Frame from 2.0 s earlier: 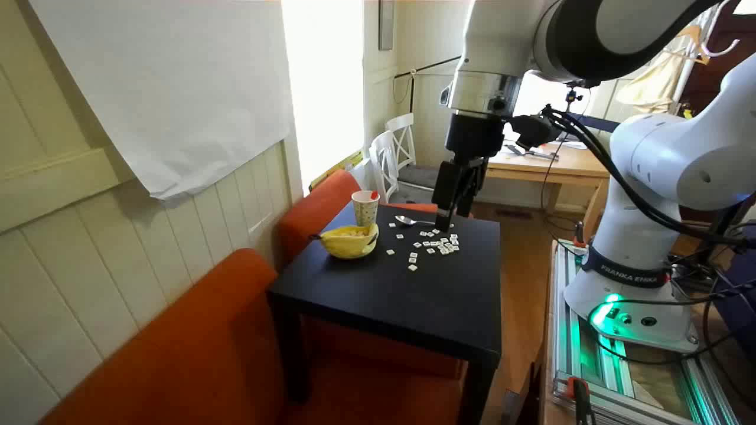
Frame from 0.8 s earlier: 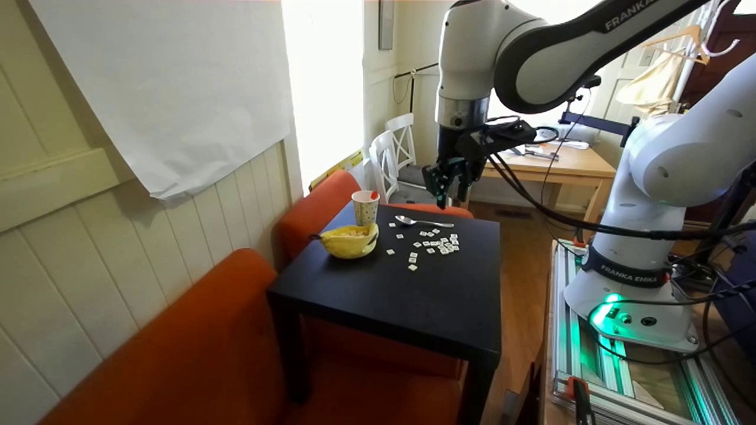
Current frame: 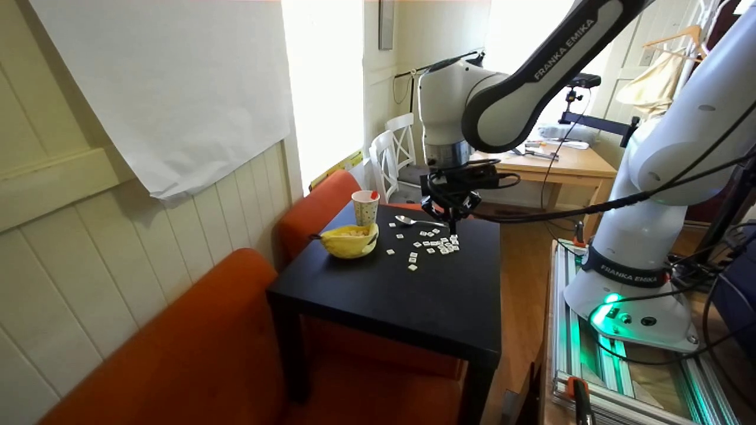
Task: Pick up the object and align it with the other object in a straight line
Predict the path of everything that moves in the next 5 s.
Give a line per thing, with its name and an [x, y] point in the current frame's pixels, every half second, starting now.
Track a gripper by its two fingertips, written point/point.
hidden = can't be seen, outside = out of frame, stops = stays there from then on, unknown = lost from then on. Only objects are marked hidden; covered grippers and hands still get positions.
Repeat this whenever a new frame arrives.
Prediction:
gripper: [452, 232]/[451, 232] [452, 236]/[451, 237] [449, 228]/[448, 228] [447, 239]/[446, 239] [453, 249]/[452, 249] [450, 246]/[449, 246] [450, 250]/[449, 250] [445, 252]/[444, 252] stops

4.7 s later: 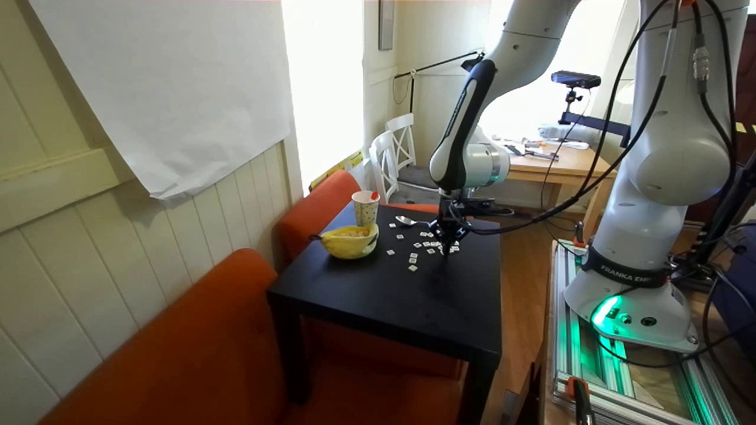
small white letter tile: [444, 251] [440, 258] [433, 256] [426, 253] [419, 250] stops
gripper: [446, 253]/[445, 253] [443, 259]/[442, 259] [438, 260]/[437, 260] [428, 253]/[427, 253] [422, 249]/[422, 250] [417, 250]/[417, 250] [420, 247]/[414, 251] [429, 232]/[413, 238] [450, 219]/[424, 222] [440, 218]/[422, 220] [428, 230]/[425, 232]

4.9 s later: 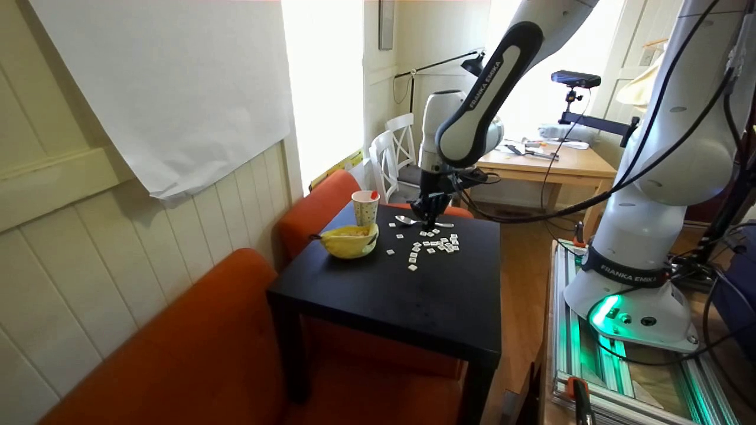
gripper: [430, 228]/[425, 230] [421, 236]/[421, 236] [418, 238]/[418, 238] [416, 241]/[416, 241] [414, 244]/[414, 244] stops

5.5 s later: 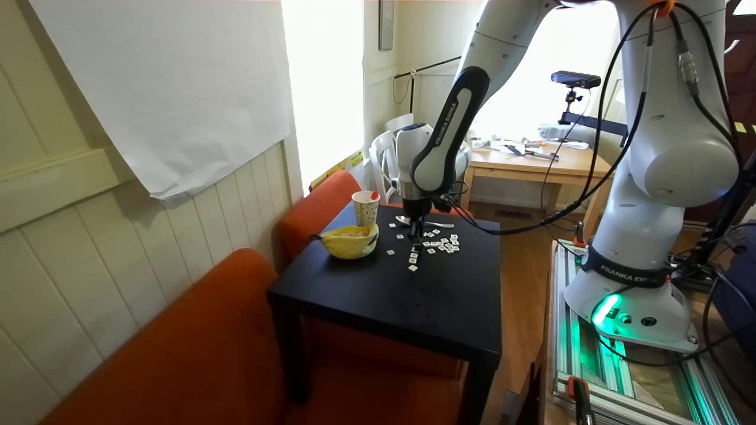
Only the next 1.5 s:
gripper: [418, 249]/[418, 249] [419, 249]/[419, 249] [417, 242]/[416, 242] [427, 223]/[424, 226]

